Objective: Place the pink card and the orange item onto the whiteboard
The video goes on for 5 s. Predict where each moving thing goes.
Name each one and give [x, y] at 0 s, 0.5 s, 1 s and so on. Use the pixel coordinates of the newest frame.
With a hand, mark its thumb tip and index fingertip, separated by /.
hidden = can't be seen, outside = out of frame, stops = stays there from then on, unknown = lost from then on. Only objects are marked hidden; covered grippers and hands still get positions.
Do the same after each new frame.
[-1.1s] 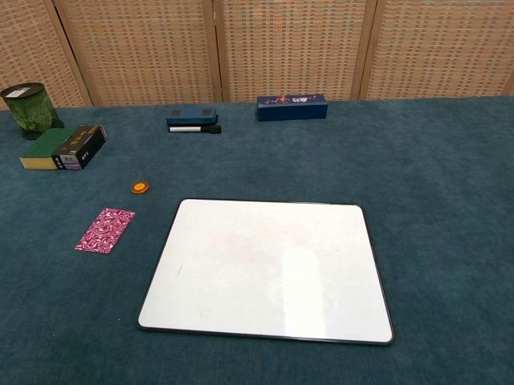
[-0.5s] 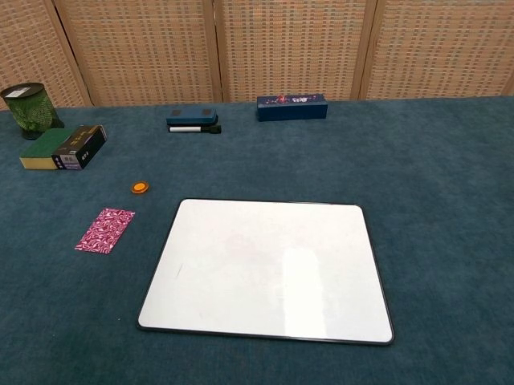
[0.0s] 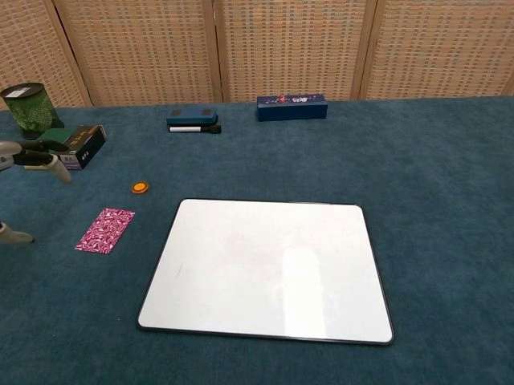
pink patterned card: [105, 230] [105, 230] [105, 230] [105, 230] [105, 231] [102, 230] [106, 223] [148, 218] [207, 229] [219, 233] [219, 233]
robot hand: [33, 240]/[69, 181] [72, 241]/[101, 191] [87, 250]/[113, 202] [90, 254]/[115, 208] [91, 255]/[116, 209] [94, 254]/[114, 212] [104, 245]/[119, 209] [145, 240]/[161, 203] [197, 250]/[218, 208] [192, 243]/[226, 184] [148, 198]/[175, 149]

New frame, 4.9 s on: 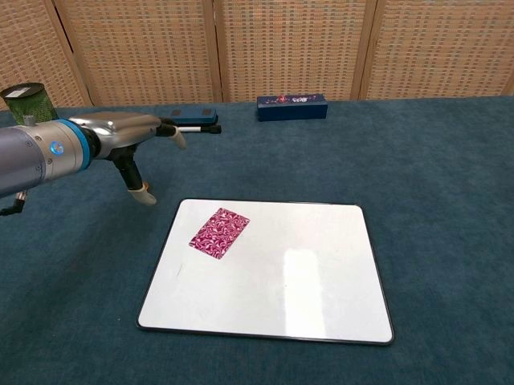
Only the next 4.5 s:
round orange magnet: [140, 188] [140, 188] [140, 188] [140, 188] [140, 188] [139, 186] [143, 182] [186, 204] [218, 226] [220, 230]
robot hand: [155, 202]/[185, 148] [137, 191]/[153, 160] [140, 193]/[151, 173] [140, 194]/[147, 177] [140, 196]/[147, 180] [139, 195]/[145, 180] [144, 190]/[149, 177] [186, 214]/[194, 198] [216, 235]/[225, 217] [218, 232]/[244, 179]

